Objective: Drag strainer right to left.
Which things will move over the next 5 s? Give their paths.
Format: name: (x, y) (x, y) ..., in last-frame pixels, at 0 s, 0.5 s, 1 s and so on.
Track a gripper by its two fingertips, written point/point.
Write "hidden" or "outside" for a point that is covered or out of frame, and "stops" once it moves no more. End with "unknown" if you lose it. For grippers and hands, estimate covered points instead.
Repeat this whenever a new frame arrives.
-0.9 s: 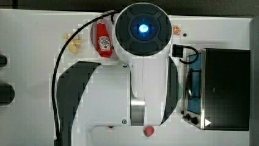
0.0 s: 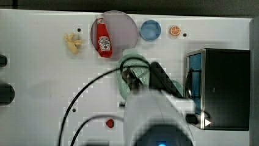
green oval strainer: (134, 76) (133, 75) (131, 66) (125, 64) (120, 64) (114, 66) (112, 66) (107, 66) (99, 68) (89, 69) (73, 66)
red ketchup bottle: (104, 38) (104, 38) (104, 38) (104, 38) (104, 38) (103, 36) (102, 35) (103, 34) (104, 33) stops
gripper: (148, 102)/(132, 78) (140, 107)/(133, 90) (133, 95)/(132, 79) (125, 90)/(124, 74) (119, 95)/(117, 79) (114, 97)/(111, 82) (105, 96)/(104, 79) (94, 99)/(94, 83) (78, 99)/(79, 82) (67, 95)/(69, 78) (57, 97)/(58, 81)

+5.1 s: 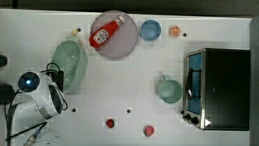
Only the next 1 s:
green oval strainer: (69, 65) (66, 65) (59, 65)
gripper: (55, 97)/(55, 80) (44, 93)/(46, 76) (39, 95)/(40, 78)

